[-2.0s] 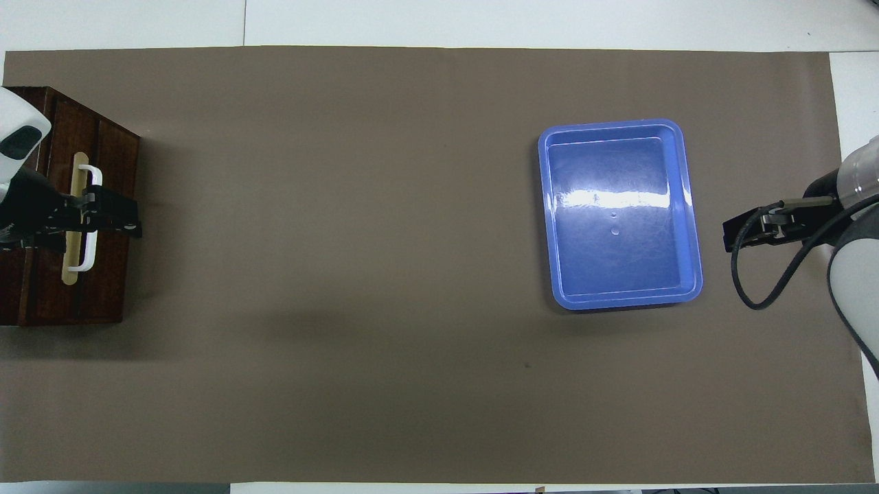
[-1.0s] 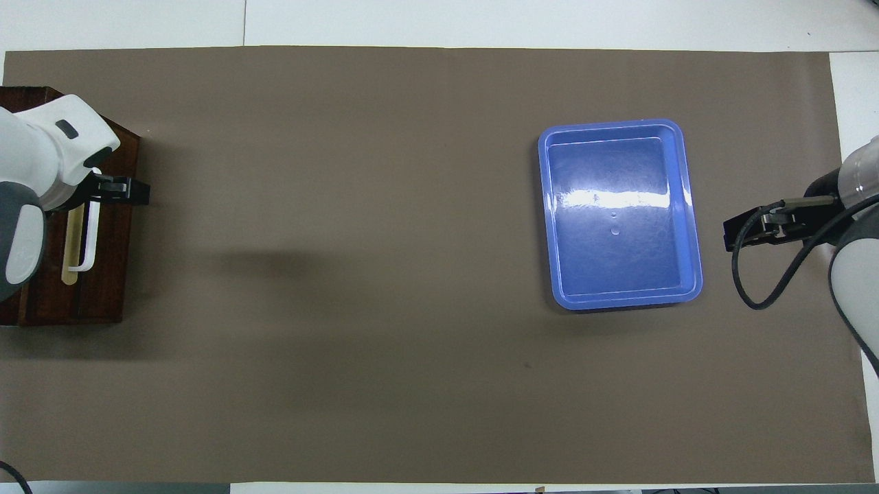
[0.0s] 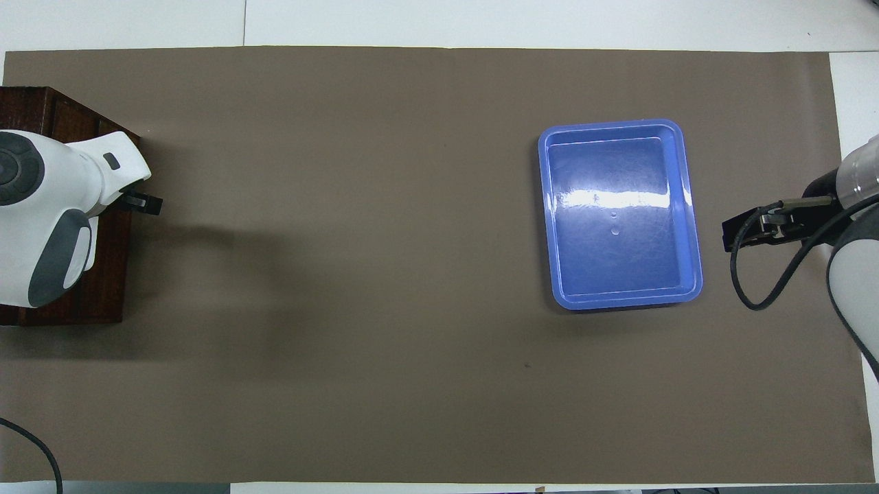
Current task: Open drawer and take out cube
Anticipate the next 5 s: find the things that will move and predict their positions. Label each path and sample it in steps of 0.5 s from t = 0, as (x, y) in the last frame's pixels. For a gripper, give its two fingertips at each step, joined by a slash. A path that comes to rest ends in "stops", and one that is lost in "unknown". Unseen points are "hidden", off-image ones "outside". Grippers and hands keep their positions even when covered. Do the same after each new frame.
wooden drawer with white handle: (80, 215) (87, 212) (114, 213) stops
yellow cube: hidden hidden hidden hidden (129, 220) (129, 220) (126, 219) (135, 190) (289, 207) (353, 217) (362, 233)
robot's left gripper: (144, 201)/(83, 186) (209, 198)/(151, 189) (267, 199)/(212, 195) (223, 168)/(158, 174) (110, 166)/(47, 183) (139, 193)/(81, 209) (136, 198)/(103, 209) (139, 165)/(105, 183) (289, 182)/(269, 214) (342, 197)/(337, 232) (346, 216)/(348, 250)
robot's right gripper: (802, 240)/(729, 243) (799, 240)/(726, 244) (798, 240)/(726, 244) (797, 240)/(725, 244) (797, 240)/(725, 244) (782, 232)/(710, 239) (778, 232)/(706, 240) (780, 233)/(708, 239) (667, 257)/(615, 229) (541, 284)/(505, 239) (466, 287)/(440, 240)

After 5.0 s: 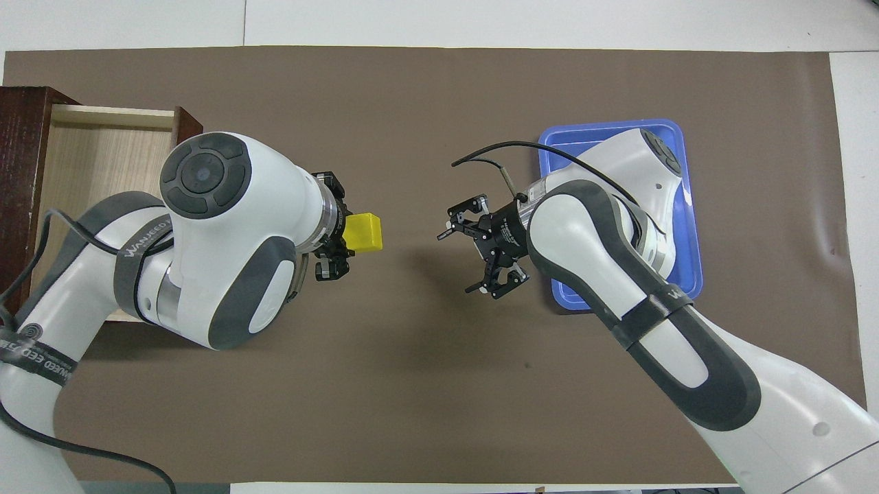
wooden drawer with white handle: (113, 214) (113, 214) (113, 214) (113, 214) (113, 214) (113, 214) (113, 214) (111, 214) (101, 215) (87, 215) (80, 215)
yellow cube: (361, 232) (375, 245) (387, 247) (390, 247) (390, 247) (390, 244) (434, 218) (553, 182) (579, 195) (584, 201) (585, 205)
robot's left gripper: (345, 215)/(347, 248) (358, 231)/(363, 264) (367, 232)/(373, 265) (370, 233)/(376, 266) (369, 234)/(376, 266) (365, 227)/(372, 266) (291, 187)/(294, 244) (192, 175)/(186, 230) (172, 172)/(164, 227) (92, 168)/(81, 224) (83, 171)/(65, 225)
robot's right gripper: (468, 287)/(442, 239) (433, 277)/(413, 226) (410, 281)/(392, 229) (402, 281)/(384, 229) (392, 267)/(383, 236) (391, 265)/(383, 233) (421, 237)/(414, 205) (560, 200)/(554, 169) (583, 219)/(576, 191) (590, 221)/(583, 195) (583, 223)/(577, 198)

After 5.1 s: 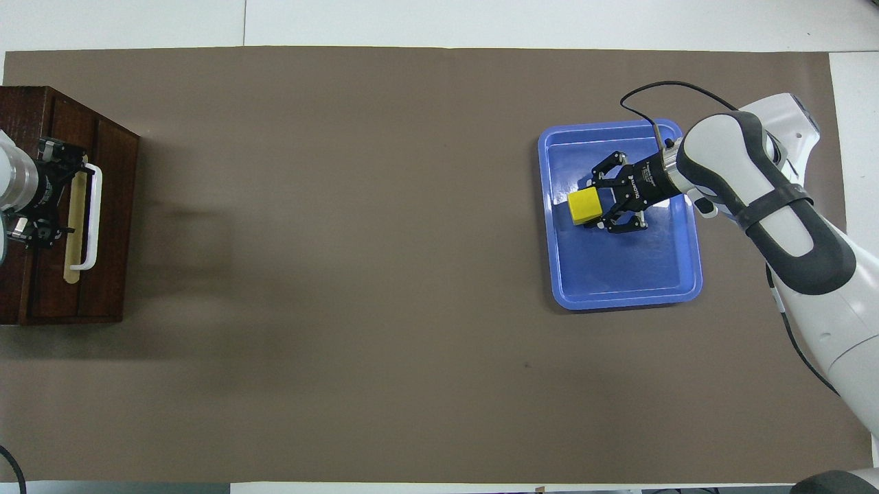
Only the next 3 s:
robot's left gripper: (83, 171)/(65, 225) (93, 158)/(59, 212) (134, 200)/(66, 229) (156, 226)/(84, 240) (159, 239)/(87, 249) (154, 244)/(81, 251) (150, 242)/(78, 248)
robot's right gripper: (585, 225)/(577, 197) (594, 224)/(581, 180) (619, 204)/(599, 155) (705, 216)/(653, 181) (800, 208)/(725, 209) (823, 219)/(748, 229) (819, 221)/(746, 231)

